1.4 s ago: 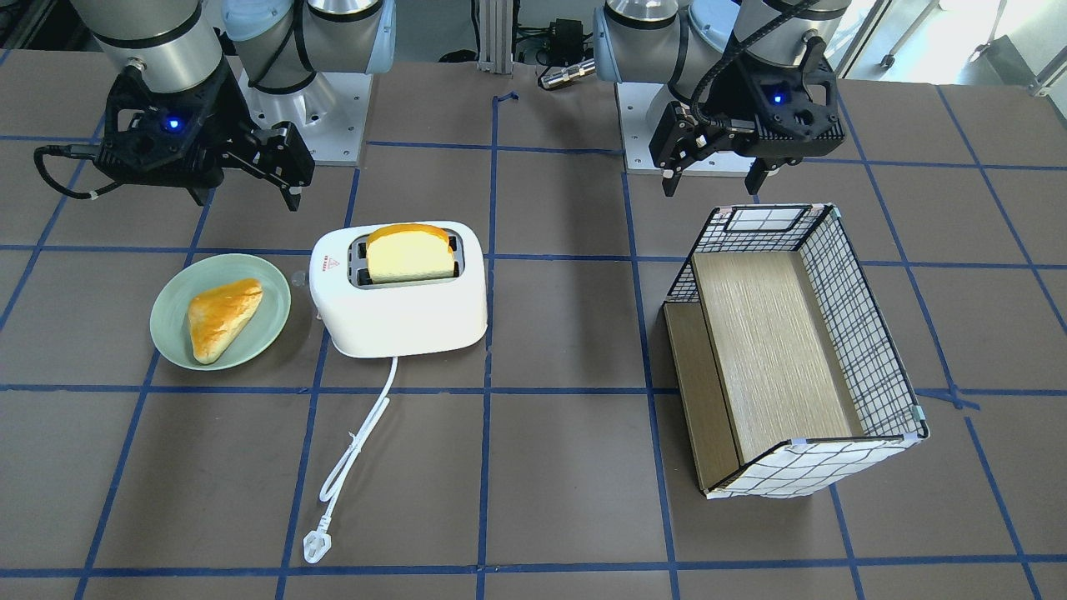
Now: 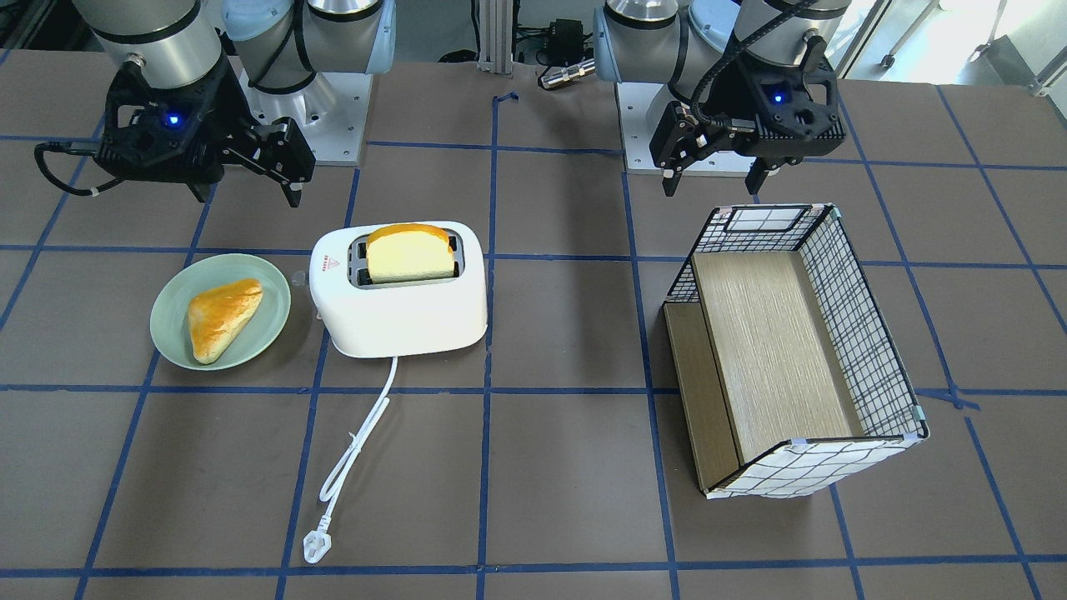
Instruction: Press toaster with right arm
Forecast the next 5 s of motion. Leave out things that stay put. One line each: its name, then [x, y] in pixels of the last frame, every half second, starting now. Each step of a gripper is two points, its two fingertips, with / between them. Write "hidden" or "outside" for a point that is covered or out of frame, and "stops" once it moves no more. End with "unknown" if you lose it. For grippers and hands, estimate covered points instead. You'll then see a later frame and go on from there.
robot's right gripper: [294, 203]/[211, 198] [295, 203]/[212, 199] [292, 205]/[210, 200] [288, 209]/[206, 203] [284, 215]/[208, 209] [255, 226]/[247, 226] [249, 247]/[249, 247] [264, 265]/[263, 265] [281, 269]/[281, 269] [295, 274]/[295, 274] [300, 278]/[299, 278]

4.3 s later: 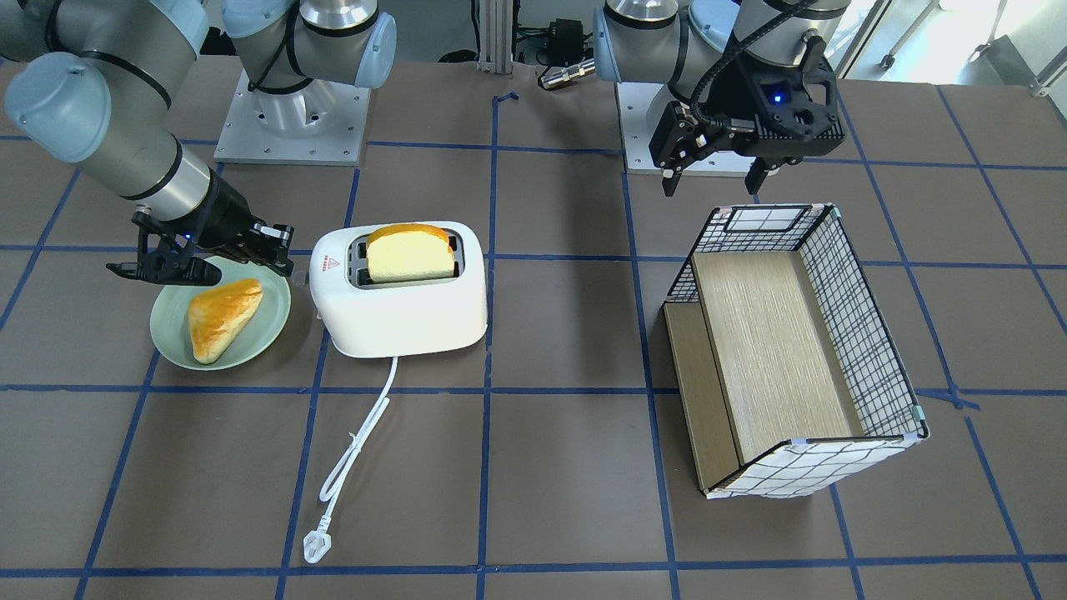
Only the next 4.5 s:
robot's right gripper: [289, 271]/[289, 271] [298, 276]/[298, 276] [303, 284]/[302, 284] [306, 290]/[306, 290] [306, 291]/[306, 291] [305, 294]/[305, 294] [294, 290]/[294, 290] [270, 272]/[256, 271] [230, 243]/[162, 231] [238, 215]/[163, 198]

